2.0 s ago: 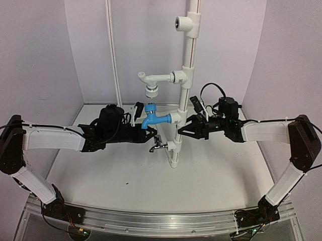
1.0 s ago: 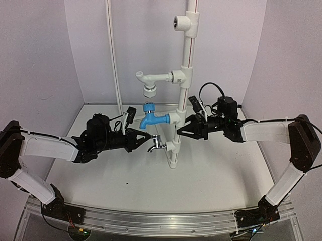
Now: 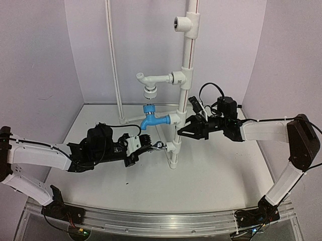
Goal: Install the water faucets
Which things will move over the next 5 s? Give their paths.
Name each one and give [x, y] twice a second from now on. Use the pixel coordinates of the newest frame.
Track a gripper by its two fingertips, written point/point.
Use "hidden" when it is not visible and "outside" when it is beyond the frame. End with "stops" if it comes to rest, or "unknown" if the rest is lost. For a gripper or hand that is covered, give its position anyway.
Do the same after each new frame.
left gripper: [152, 150]/[152, 147] [153, 161]/[153, 159] [154, 171]/[152, 157] [145, 150]/[134, 142] [155, 160]/[151, 156] [161, 164]/[159, 163] [161, 162]/[159, 159] [161, 159]/[158, 156] [160, 153]/[157, 150] [159, 148]/[156, 144] [158, 144]/[155, 141]

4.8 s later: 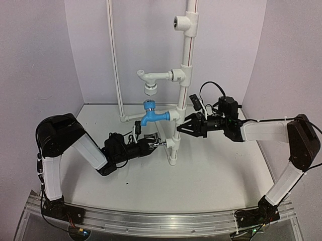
left gripper: [158, 144]/[155, 141] [157, 144]/[155, 141] [157, 143]/[153, 140] [156, 143]/[149, 134] [156, 143]/[150, 135] [159, 141]/[154, 134] [163, 141]/[158, 133] [164, 144]/[160, 136] [164, 146]/[159, 137] [160, 157]/[154, 144] [158, 166]/[152, 146]

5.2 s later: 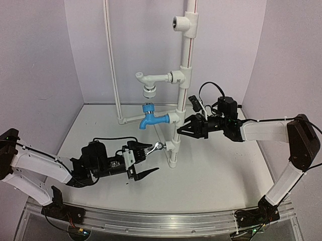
left gripper: [159, 168]/[152, 145] [167, 163]/[160, 140] [168, 164]/[162, 142] [169, 160]/[161, 137] [169, 161]/[162, 139] [167, 165]/[162, 146] [160, 168]/[152, 152] [154, 166]/[142, 151] [155, 160]/[143, 152] [156, 157]/[151, 152] [157, 157]/[154, 153]

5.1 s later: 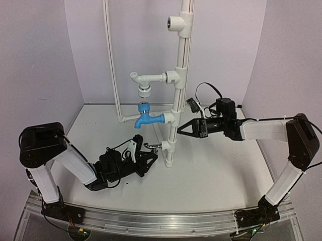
left gripper: [157, 157]/[154, 154] [161, 158]/[153, 153] [158, 156]/[145, 150] [145, 151]/[129, 147] [149, 165]/[145, 163] [158, 168]/[157, 167] [160, 165]/[159, 164] [159, 160]/[158, 158] [157, 155]/[156, 153] [155, 152]/[153, 150] [156, 154]/[151, 151]
right gripper: [177, 132]/[177, 130] [179, 129]/[178, 123] [179, 121]/[176, 112] [178, 107]/[173, 98] [171, 107]/[168, 100] stops

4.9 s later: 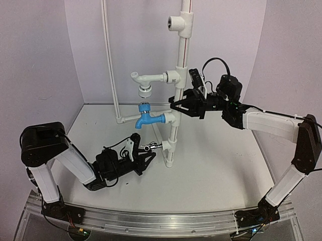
left gripper: [156, 154]/[152, 151] [152, 157]/[142, 151] [143, 159]/[148, 147] [153, 160]/[154, 141] [157, 155]/[157, 142] [158, 150]/[158, 142] [158, 147]/[158, 142] [158, 145]/[158, 143] [156, 147]/[153, 143] [154, 151]/[147, 143] [152, 156]/[142, 142]

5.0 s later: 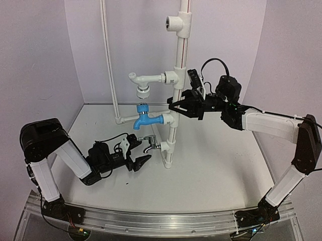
chrome faucet: [150, 143] [150, 143] [151, 143] [152, 146] [152, 151] [152, 151] [152, 151] [152, 151] [152, 151] [151, 148] [151, 146]
left gripper: [151, 156]/[142, 142] [153, 157]/[145, 137] [157, 160]/[149, 136] [160, 162]/[155, 140] [161, 171]/[157, 148] [156, 178]/[151, 156] [152, 163]/[147, 157] [156, 170]/[155, 168] [157, 163]/[156, 162] [153, 155]/[152, 153] [152, 149]/[150, 147]

